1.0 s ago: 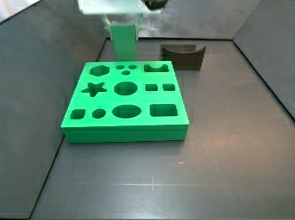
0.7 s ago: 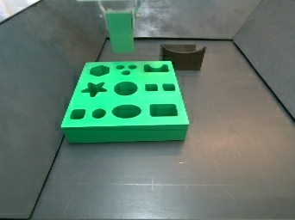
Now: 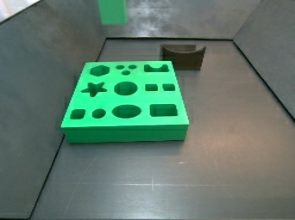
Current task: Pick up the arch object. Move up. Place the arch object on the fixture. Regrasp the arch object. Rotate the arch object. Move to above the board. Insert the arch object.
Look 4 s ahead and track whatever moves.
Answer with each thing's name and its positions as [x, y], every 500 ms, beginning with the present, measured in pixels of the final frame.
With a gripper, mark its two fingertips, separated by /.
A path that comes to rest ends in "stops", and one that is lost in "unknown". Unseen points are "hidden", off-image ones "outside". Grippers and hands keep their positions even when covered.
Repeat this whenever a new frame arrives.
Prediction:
green arch block: [112, 2] hidden hidden hidden [138, 0] [143, 11] [151, 30] [153, 42] [153, 49]
gripper: outside outside outside outside outside outside [162, 29]/[146, 29] [161, 47]/[146, 47] [166, 48]/[151, 48]

